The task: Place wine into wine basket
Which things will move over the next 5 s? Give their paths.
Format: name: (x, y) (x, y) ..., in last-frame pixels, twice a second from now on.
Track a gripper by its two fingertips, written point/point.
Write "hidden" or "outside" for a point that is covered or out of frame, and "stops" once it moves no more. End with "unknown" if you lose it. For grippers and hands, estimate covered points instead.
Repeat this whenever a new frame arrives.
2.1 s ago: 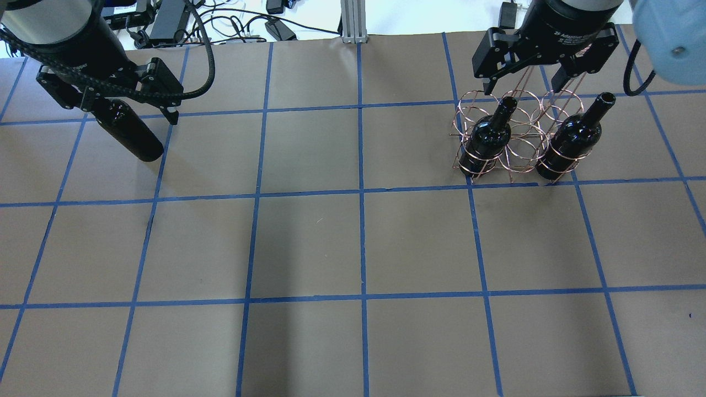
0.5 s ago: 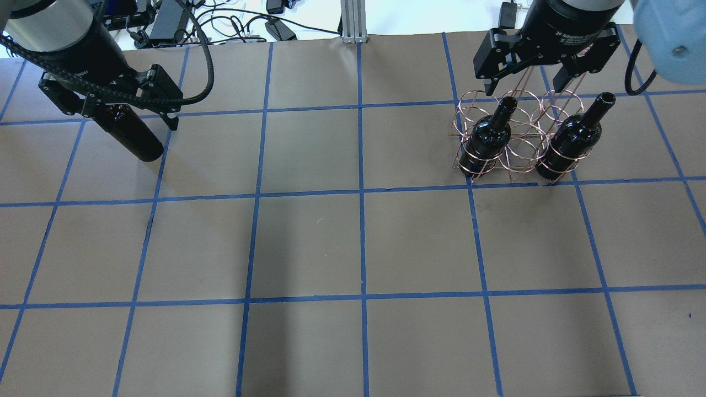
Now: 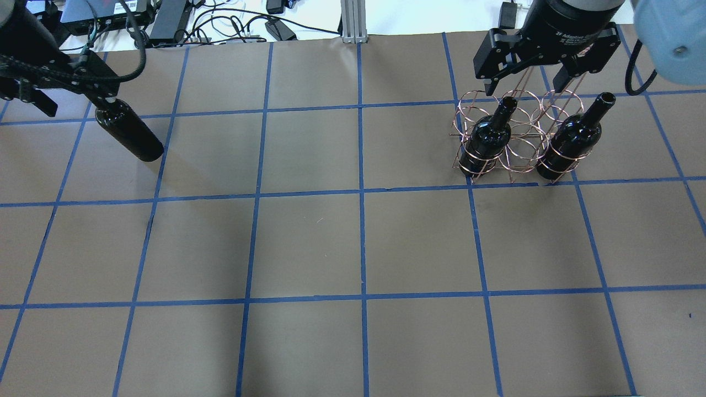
dark wine bottle: (125, 125) (125, 125) (125, 125) (125, 125) (125, 125) (125, 125) (125, 125) (123, 125) (140, 121) (207, 122) (249, 137)
robot's left gripper: (59, 113)/(118, 110) (42, 86)/(96, 85) (50, 77)/(98, 76) (62, 85)/(105, 84) (76, 88)/(117, 88) (88, 93)/(116, 94) (95, 98)/(112, 99) (95, 97)/(109, 98) (104, 91)/(119, 90) (175, 87)/(191, 84) (259, 122)/(275, 119)

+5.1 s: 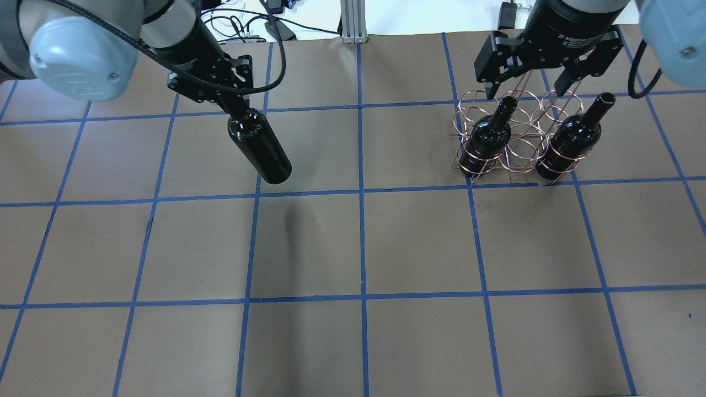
dark wine bottle: (256, 140) (318, 187) (332, 201) (333, 207) (333, 213) (335, 215) (337, 218) stops
robot's left gripper: (270, 129)/(286, 126) (308, 163)/(325, 161) (318, 172)/(335, 170) (317, 173)/(333, 172) (318, 180)/(334, 179) (310, 182)/(350, 176) (298, 157)/(346, 146) (223, 114)/(274, 107) (149, 107)/(205, 103) (135, 113)/(192, 109) (143, 118)/(200, 114)
robot's right gripper: (490, 90)/(555, 87) (490, 90)/(555, 87) (490, 91)/(555, 88) (490, 91)/(555, 88) (490, 92)/(554, 89) (489, 93)/(554, 90) (488, 93)/(551, 90) (480, 93)/(543, 91) (417, 115)/(478, 109) (341, 139)/(401, 140) (309, 175)/(367, 178)

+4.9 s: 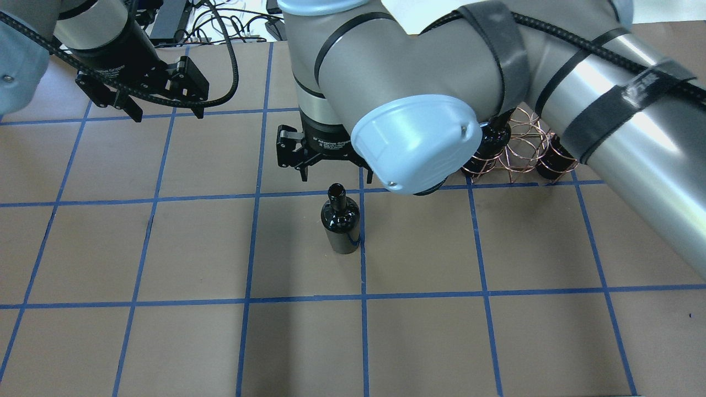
dark wine bottle: (341, 221) (340, 221) (340, 221) (340, 221) (340, 221) (349, 210) (461, 181) (496, 157) (528, 133) (553, 115) (548, 114)
robot's right gripper: (309, 172)/(368, 174) (309, 186)/(362, 189) (309, 188)/(358, 191) (318, 193)/(360, 195) (330, 197)/(347, 197) (336, 187)/(354, 188) (452, 149)/(473, 148) (565, 120)/(586, 117) (574, 80)/(596, 78) (565, 71)/(585, 69) (559, 69)/(579, 67)

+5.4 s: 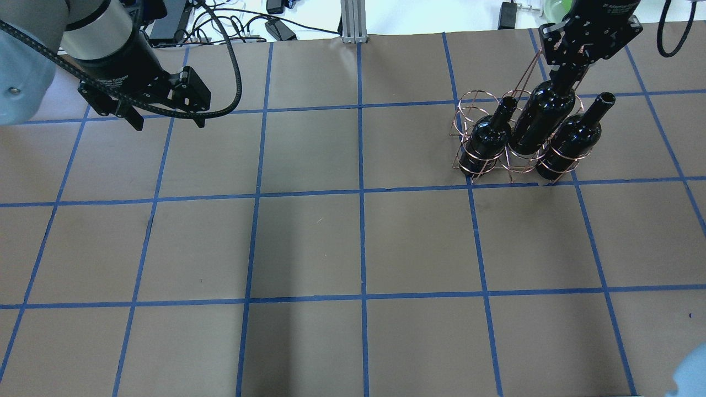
dark wine bottle: (545, 114) (536, 126) (533, 132) (532, 134) (531, 138) stops
robot's right gripper: (556, 74)/(575, 72) (544, 87)/(562, 85) (541, 94)/(558, 92) (538, 92)/(568, 89) (546, 77)/(607, 71) (536, 80)/(602, 76) (485, 110)/(551, 101) (501, 98)/(567, 92) (512, 102)/(576, 99) (509, 107)/(573, 104) (515, 115)/(580, 111)

